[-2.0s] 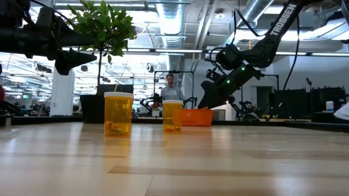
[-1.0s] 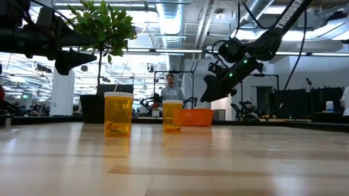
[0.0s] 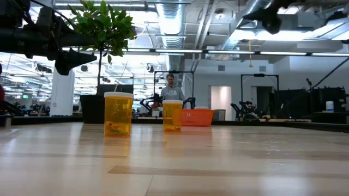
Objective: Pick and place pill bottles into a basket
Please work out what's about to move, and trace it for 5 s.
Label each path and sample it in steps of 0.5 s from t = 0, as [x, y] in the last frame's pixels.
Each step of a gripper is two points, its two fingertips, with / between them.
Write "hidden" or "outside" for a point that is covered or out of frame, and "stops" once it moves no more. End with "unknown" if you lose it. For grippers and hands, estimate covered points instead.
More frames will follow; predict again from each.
robot's left gripper: [97, 58]/[96, 44] [97, 59]/[97, 44] [97, 52]/[94, 32] [85, 54]/[72, 31] [80, 54]/[59, 28] [80, 105]/[61, 88] [74, 133]/[54, 119] [91, 103]/[65, 97] [99, 94]/[77, 88] [116, 93]/[98, 88] [126, 90]/[109, 84]
robot's right gripper: [242, 2]/[241, 19] outside/[261, 1] outside/[258, 17] [257, 11]/[255, 31] [269, 18]/[266, 35] [281, 7]/[275, 25] outside/[281, 20] stops

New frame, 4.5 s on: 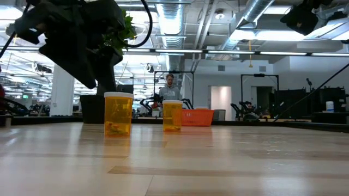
amber pill bottle with white cap: [118, 114] [118, 114] [118, 114] [117, 114] [117, 114] [119, 114] [120, 114] [123, 114] [129, 108] [148, 85] [166, 63]
robot's left gripper: [116, 93]/[98, 88] [126, 90]/[109, 84] [129, 96]/[112, 90] [131, 106]/[113, 99] [133, 106]/[115, 101] [132, 111]/[114, 108] [132, 111]/[114, 108] [129, 110]/[118, 108] [133, 109]/[123, 107] [155, 86]/[150, 85] [174, 53]/[178, 50]
robot's right gripper: outside/[282, 21] outside/[282, 21] [292, 1]/[283, 22] [293, 3]/[284, 24] [293, 3]/[284, 24] [293, 3]/[284, 24] [293, 3]/[284, 24] [293, 3]/[284, 24] [293, 3]/[284, 24] [295, 5]/[285, 25] [296, 7]/[286, 26]

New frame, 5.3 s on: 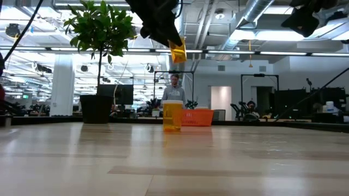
amber pill bottle with white cap: [177, 50] [185, 52] [193, 55] [193, 64] [191, 75] [189, 87] [188, 90] [186, 94] [186, 99] [187, 103] [187, 106]
robot's left gripper: [176, 48]/[182, 46] [175, 51]/[182, 47] [187, 54]/[193, 50] [198, 64]/[206, 62] [189, 74]/[197, 73] [187, 88]/[195, 88] [185, 88]/[193, 89] [183, 95]/[192, 95] [185, 98]/[193, 98] [185, 106]/[193, 107] [185, 107]/[193, 108]
robot's right gripper: [292, 7]/[283, 25] [278, 18]/[276, 32] [272, 30]/[273, 40] [271, 33]/[274, 42] stops

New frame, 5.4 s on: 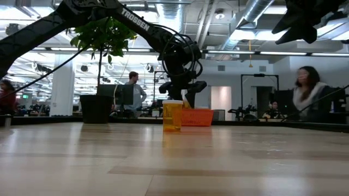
amber pill bottle with white cap: [187, 106] [187, 106] [187, 110] [188, 114] stops
robot's left gripper: [185, 107]/[193, 108] [186, 106]/[194, 107] [186, 108]/[194, 109] [184, 111]/[195, 112] [184, 108]/[195, 110] [178, 101]/[187, 104] [174, 88]/[180, 89] [172, 80]/[178, 73] [173, 79]/[177, 73] [175, 83]/[177, 75] [180, 84]/[182, 77]

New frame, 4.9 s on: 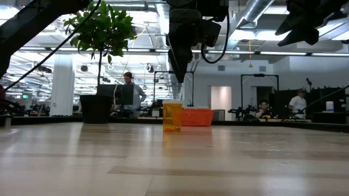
robot's left gripper: [180, 83]/[181, 76] [177, 85]/[178, 77] [173, 91]/[172, 82] [180, 92]/[179, 84] [170, 85]/[172, 82] [148, 70]/[152, 66] [167, 81]/[171, 76] [177, 92]/[180, 85] [177, 97]/[179, 93] [175, 98]/[176, 95] [175, 107]/[175, 105]

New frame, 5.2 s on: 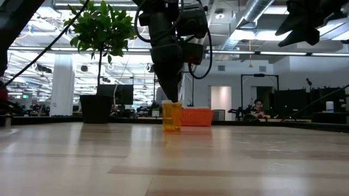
amber pill bottle with white cap: [172, 115] [172, 115] [172, 115] [172, 115] [173, 113] [175, 102] [177, 92] [179, 88] [181, 88] [183, 81] [185, 74]
robot's left gripper: [175, 107]/[175, 104] [173, 108]/[173, 105] [173, 108]/[173, 106] [173, 107]/[173, 106] [174, 104]/[174, 103] [178, 90]/[179, 89] [177, 83]/[179, 81] [175, 84]/[178, 83] [179, 82]/[183, 81] [177, 83]/[182, 81] [182, 64]/[189, 62]

